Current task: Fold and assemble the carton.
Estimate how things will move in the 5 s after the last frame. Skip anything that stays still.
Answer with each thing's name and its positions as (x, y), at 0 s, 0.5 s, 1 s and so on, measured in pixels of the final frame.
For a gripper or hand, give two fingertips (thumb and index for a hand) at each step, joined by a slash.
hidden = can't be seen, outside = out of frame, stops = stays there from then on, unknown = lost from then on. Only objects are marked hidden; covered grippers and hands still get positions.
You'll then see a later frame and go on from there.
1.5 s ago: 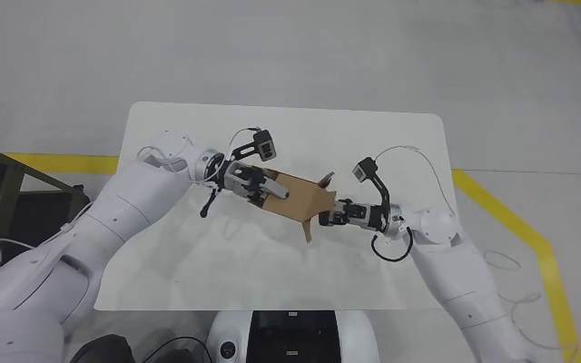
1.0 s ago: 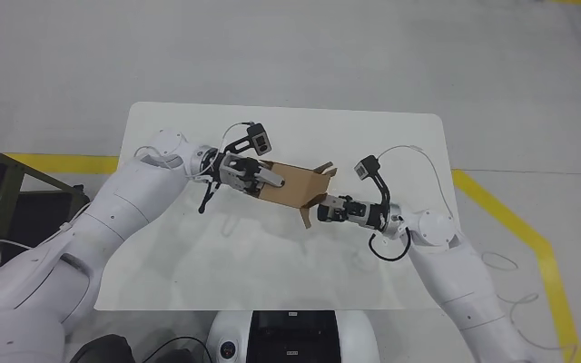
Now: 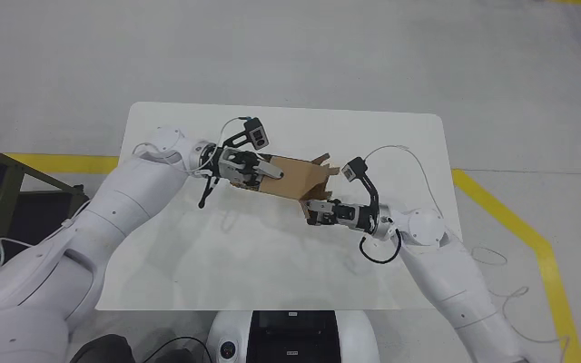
brown cardboard carton: (284, 179) (286, 181) (288, 183) (289, 184) (285, 185) (282, 185) (284, 186) (282, 185) (276, 184) (259, 178) (258, 163)
robot's left gripper: (284, 177)/(284, 176) (283, 171)/(283, 171) (280, 171)/(280, 171) (287, 183)/(286, 182) (289, 183)/(289, 183) (288, 179)/(288, 178) (289, 178)/(289, 178) (289, 181)/(289, 180) (283, 179)/(283, 179) (265, 176)/(265, 175) (268, 157)/(268, 157)
robot's right gripper: (310, 204)/(304, 212) (316, 198)/(308, 205) (330, 191)/(324, 201) (325, 188)/(317, 198) (314, 193)/(309, 201) (306, 194)/(304, 201) (301, 193)/(300, 199) (296, 191)/(297, 195) (316, 180)/(312, 188) (332, 184)/(313, 187) (316, 202)/(291, 206)

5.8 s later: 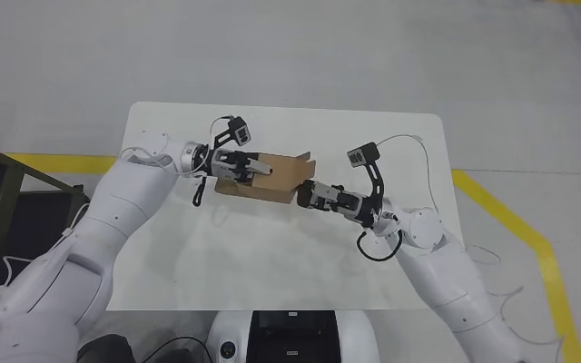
brown cardboard carton: (265, 177) (266, 181) (267, 188) (269, 198) (268, 197) (268, 197) (269, 198) (268, 197) (265, 195) (262, 189) (264, 188)
robot's left gripper: (273, 172)/(273, 172) (275, 176)/(275, 176) (274, 179)/(274, 179) (278, 194)/(277, 193) (274, 188)/(274, 188) (276, 189)/(276, 189) (277, 189)/(277, 189) (277, 192)/(277, 192) (272, 186)/(272, 186) (269, 182)/(269, 181) (271, 181)/(271, 180)
robot's right gripper: (316, 188)/(296, 191) (318, 188)/(295, 191) (347, 165)/(324, 169) (360, 150)/(328, 160) (368, 157)/(320, 169) (357, 156)/(316, 168) (359, 156)/(315, 168) (356, 145)/(314, 161) (369, 152)/(312, 169) (356, 165)/(300, 182) (337, 171)/(289, 187)

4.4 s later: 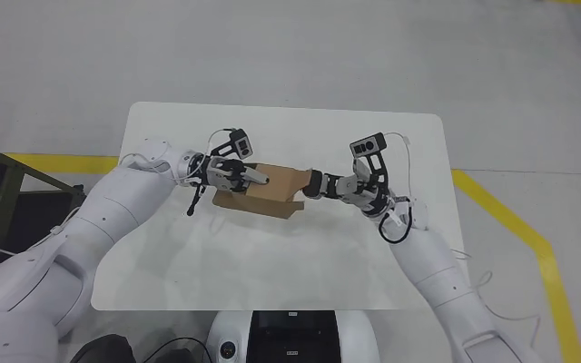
brown cardboard carton: (261, 190) (263, 188) (260, 185) (257, 178) (258, 178) (260, 181) (261, 182) (262, 183) (257, 180) stops
robot's left gripper: (270, 182)/(270, 182) (271, 180)/(271, 180) (270, 181)/(270, 180) (262, 167)/(262, 167) (268, 172)/(268, 172) (268, 174)/(268, 174) (268, 174)/(268, 173) (270, 177)/(270, 177) (263, 173)/(263, 173) stops
robot's right gripper: (358, 163)/(303, 180) (339, 171)/(290, 187) (349, 164)/(300, 178) (348, 175)/(301, 187) (336, 170)/(297, 181) (339, 166)/(300, 176) (339, 165)/(299, 177) (329, 168)/(289, 182) (348, 158)/(305, 171) (333, 172)/(294, 184) (330, 167)/(294, 179)

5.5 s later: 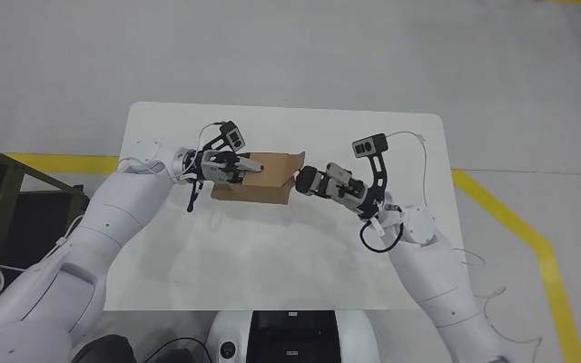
brown cardboard carton: (257, 177) (257, 180) (254, 180) (253, 182) (251, 187) (254, 186) (256, 186) stops
robot's left gripper: (265, 169)/(264, 169) (266, 173)/(266, 173) (263, 172)/(263, 172) (264, 173)/(264, 173) (261, 181)/(261, 180) (263, 179)/(263, 179) (262, 178)/(262, 177) (262, 176)/(261, 176) (265, 180)/(265, 180) stops
robot's right gripper: (331, 168)/(296, 175) (330, 166)/(289, 181) (330, 163)/(287, 181) (318, 172)/(281, 188) (347, 170)/(300, 179) (329, 169)/(298, 183) (342, 163)/(306, 172) (342, 164)/(305, 178) (328, 189)/(301, 188) (310, 236)/(304, 206) (307, 248)/(308, 195)

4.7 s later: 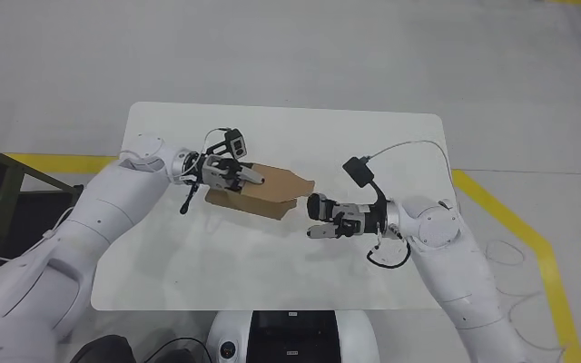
robot's right gripper: (311, 235)/(304, 206) (305, 258)/(309, 197) (294, 227)/(306, 187) (295, 216)/(305, 183) (297, 209)/(308, 182) (293, 203)/(300, 188) (288, 202)/(294, 187) (289, 202)/(296, 185) (286, 203)/(294, 185) (281, 201)/(290, 181) (302, 192)/(312, 171)

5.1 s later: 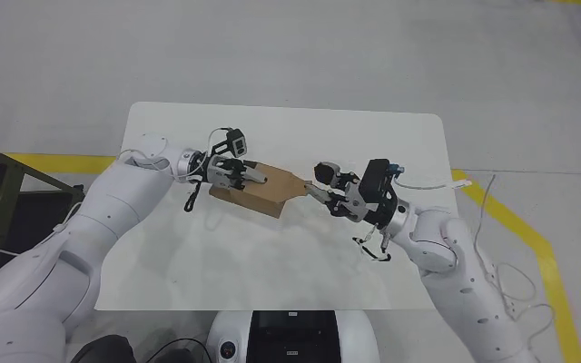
brown cardboard carton: (256, 188) (258, 185) (260, 185) (260, 184) (259, 183) (258, 183) (261, 188) (263, 192) (264, 195) (266, 196) (261, 191)
robot's right gripper: (304, 189)/(315, 169) (296, 199)/(308, 178) (288, 203)/(298, 182) (286, 202)/(293, 187) (281, 205)/(291, 185) (283, 207)/(300, 177) (287, 208)/(312, 165) (285, 207)/(312, 161) (282, 207)/(310, 160) (281, 207)/(308, 159) (293, 208)/(329, 152)

